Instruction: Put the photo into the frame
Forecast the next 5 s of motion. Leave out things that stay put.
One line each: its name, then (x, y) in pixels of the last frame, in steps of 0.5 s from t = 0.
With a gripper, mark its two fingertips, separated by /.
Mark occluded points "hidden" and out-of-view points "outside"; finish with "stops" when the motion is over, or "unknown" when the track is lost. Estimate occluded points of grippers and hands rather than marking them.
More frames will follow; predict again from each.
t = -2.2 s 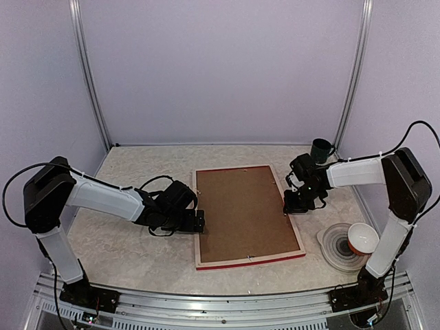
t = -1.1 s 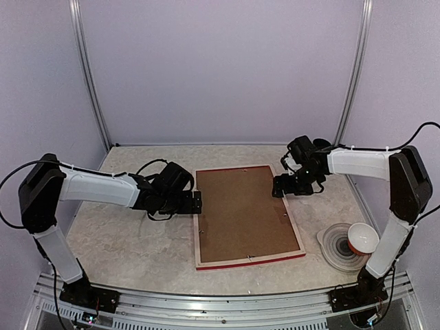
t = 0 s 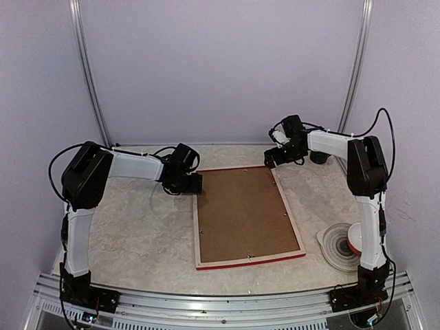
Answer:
robot's left gripper: (185, 189)/(201, 189) (194, 185)/(200, 185) (199, 184)/(204, 184) (201, 185)/(206, 185) (201, 185)/(206, 185) (201, 185)/(206, 185) (201, 185)/(206, 185) (201, 185)/(206, 185) (185, 175)/(207, 177) (170, 220)/(195, 227) (172, 230)/(193, 236)
robot's right gripper: (266, 164)/(285, 158) (264, 167)/(282, 160) (263, 169)/(278, 159) (260, 176)/(273, 165) (260, 179)/(272, 169) (258, 179)/(270, 169) (258, 178)/(267, 170) (259, 177)/(264, 172) (261, 167)/(274, 161) (272, 194)/(289, 193) (281, 203)/(298, 202)

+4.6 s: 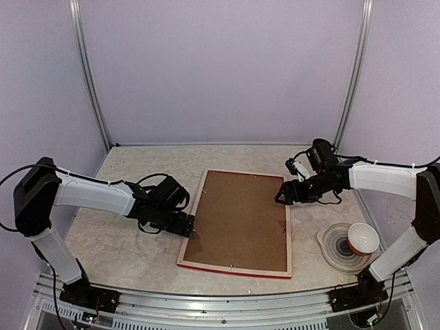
red picture frame with cat photo: (239, 223) (239, 223) (230, 220) (209, 210) (210, 210) (213, 211) (216, 212) (221, 211) (226, 210) (230, 209) (230, 209)
robot's left gripper: (168, 223)/(192, 229) (173, 235)/(190, 239) (165, 224)/(180, 228) (147, 179)/(165, 180) (138, 225)/(158, 220) (145, 231)/(170, 223) (150, 220)/(173, 213) (165, 200)/(188, 196) (156, 200)/(180, 196) (156, 212)/(177, 211) (160, 211)/(179, 210)
robot's right gripper: (276, 200)/(292, 199) (281, 202)/(299, 201) (279, 178)/(297, 178) (268, 156)/(284, 157) (263, 163)/(279, 164) (263, 179)/(276, 180) (270, 193)/(282, 196) (276, 204)/(290, 206) (284, 190)/(301, 192) (287, 196)/(304, 197) (288, 191)/(304, 193)

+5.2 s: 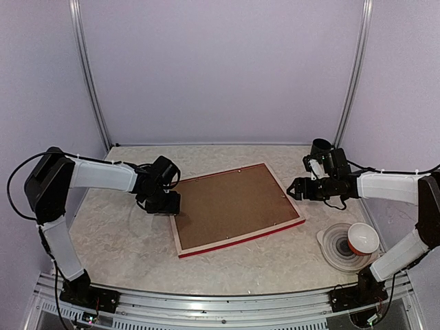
robot's left gripper: (162, 211)/(179, 211) (157, 209)/(175, 209) (158, 211)/(175, 212) (158, 212)/(175, 213) (161, 212)/(176, 214) (164, 212)/(173, 213) (157, 210)/(172, 212) (148, 195)/(173, 195) (196, 183)/(219, 200) (244, 200)/(254, 222) (236, 222)/(242, 242)
robot's right gripper: (288, 191)/(304, 193) (287, 192)/(304, 194) (287, 193)/(304, 194) (288, 194)/(304, 195) (287, 194)/(304, 195) (287, 194)/(304, 195) (287, 195)/(303, 196) (285, 195)/(305, 196) (285, 193)/(304, 195) (292, 190)/(312, 192) (296, 191)/(317, 193)

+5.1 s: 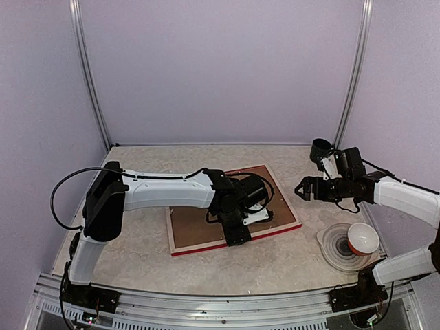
red picture frame with cat photo: (228, 210) (228, 210) (228, 210) (227, 206) (221, 196) (214, 188) (213, 189) (212, 190) (208, 193) stops
robot's left gripper: (236, 225)/(242, 245) (234, 233)/(238, 248) (237, 239)/(238, 243) (241, 231)/(242, 234) (246, 205)/(248, 207) (240, 191)/(243, 193) (240, 190)/(244, 191) (241, 190)/(244, 192) (239, 194)/(243, 196) (230, 169)/(255, 190) (221, 194)/(234, 219)
robot's right gripper: (296, 190)/(317, 193) (297, 190)/(318, 192) (299, 187)/(320, 189) (304, 180)/(326, 182) (306, 160)/(323, 156) (295, 171)/(310, 181) (283, 169)/(292, 189) (270, 166)/(274, 182) (265, 171)/(265, 175) stops

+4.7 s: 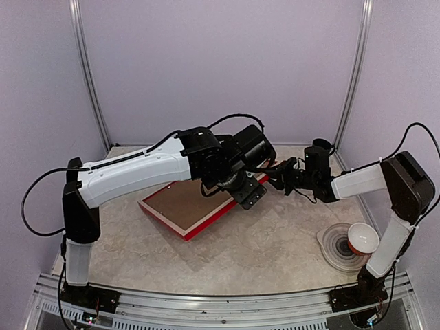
red picture frame with cat photo: (207, 194) (207, 194) (207, 193) (207, 189) (204, 174) (198, 155) (197, 148) (204, 169) (208, 180) (212, 189) (218, 199)
robot's left gripper: (231, 173)/(255, 197) (219, 196)/(230, 217) (218, 206)/(221, 212) (218, 202)/(221, 209) (216, 179)/(221, 185) (201, 152)/(208, 155) (189, 127)/(195, 125) (183, 145)/(188, 141) (174, 168)/(178, 164) (176, 183)/(179, 179) (176, 211)/(181, 206)
robot's right gripper: (263, 171)/(264, 176) (263, 171)/(264, 176) (263, 171)/(264, 176) (263, 166)/(264, 177) (269, 143)/(277, 165) (288, 133)/(301, 150) (287, 145)/(301, 161) (288, 146)/(303, 161) (277, 173)/(295, 183) (263, 195)/(280, 203) (258, 196)/(273, 205)

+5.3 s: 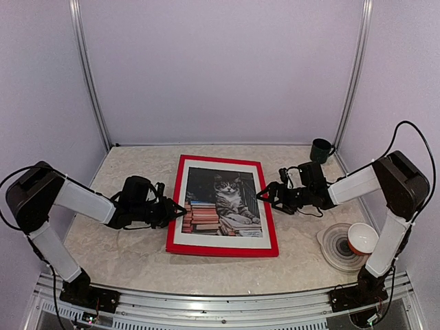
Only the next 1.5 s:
robot's left gripper: (180, 217)/(186, 212) (185, 219)/(197, 210) (170, 213)/(190, 204) (124, 165)/(148, 156)
robot's right gripper: (257, 197)/(271, 206) (261, 200)/(276, 209) (273, 188)/(293, 194) (302, 155)/(325, 153)

